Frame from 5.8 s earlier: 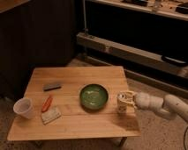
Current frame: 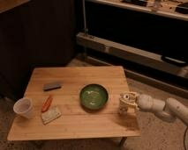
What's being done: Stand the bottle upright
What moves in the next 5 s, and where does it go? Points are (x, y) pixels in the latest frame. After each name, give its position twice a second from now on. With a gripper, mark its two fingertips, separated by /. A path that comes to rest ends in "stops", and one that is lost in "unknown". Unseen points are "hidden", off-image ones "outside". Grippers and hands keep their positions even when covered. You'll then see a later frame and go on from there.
robot's right gripper: (120, 94)/(119, 101) (119, 96)/(119, 100) (119, 92)/(118, 104) (121, 89)/(119, 109) (120, 94)/(120, 103) (122, 97)/(121, 99) (121, 91)/(121, 105) (122, 89)/(122, 109) (122, 88)/(122, 109) (126, 85)/(126, 107) (131, 84)/(129, 104)

